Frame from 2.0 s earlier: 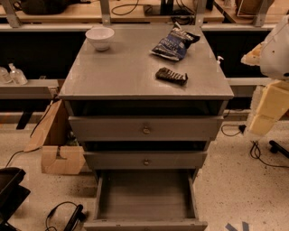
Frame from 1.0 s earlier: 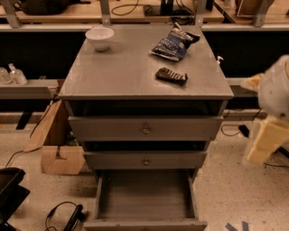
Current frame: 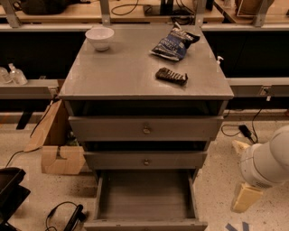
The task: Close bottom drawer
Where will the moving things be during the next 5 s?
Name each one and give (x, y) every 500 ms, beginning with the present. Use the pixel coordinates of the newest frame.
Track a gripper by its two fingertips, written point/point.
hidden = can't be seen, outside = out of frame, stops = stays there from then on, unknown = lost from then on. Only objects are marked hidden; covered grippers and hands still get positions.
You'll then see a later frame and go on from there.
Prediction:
white robot gripper with yellow fingers: (233, 142)/(235, 210) (231, 145)/(232, 213) (220, 176)/(219, 223) (209, 210)/(206, 229) (203, 225)/(201, 229) (200, 226)/(198, 229) (190, 227)/(189, 229) (183, 229)/(182, 229) (178, 229)/(177, 229) (174, 229)/(173, 229) (169, 229)/(169, 229)

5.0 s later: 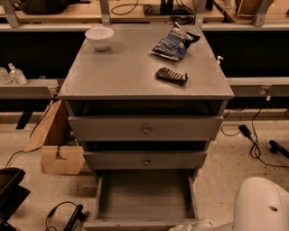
gray drawer with small round knob: (146, 201) (146, 200) (146, 197) (146, 192) (145, 188) (146, 184) (146, 182) (145, 179) (145, 177) stops
white robot gripper with yellow fingers: (169, 229)/(169, 229) (160, 229)/(160, 229) (158, 229)/(158, 229) (154, 224)/(154, 227) (151, 217)/(151, 220) (150, 212)/(150, 216) (150, 210)/(150, 213) (150, 206)/(150, 210) (150, 202)/(150, 206) (151, 199)/(151, 203) (151, 199)/(150, 203)

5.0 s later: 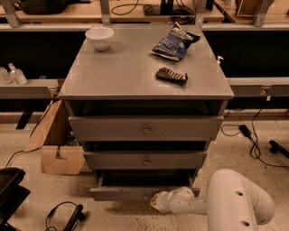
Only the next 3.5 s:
gray drawer with small round knob: (145, 175) (145, 174) (145, 173) (145, 173) (145, 173) (145, 173) (145, 173) (146, 167)
white robot gripper with yellow fingers: (151, 199)/(150, 203) (151, 197)/(150, 211) (152, 196)/(151, 222) (151, 198)/(150, 216) (150, 201)/(149, 206) (149, 201)/(149, 205) (149, 199)/(149, 203) (149, 190)/(149, 193)

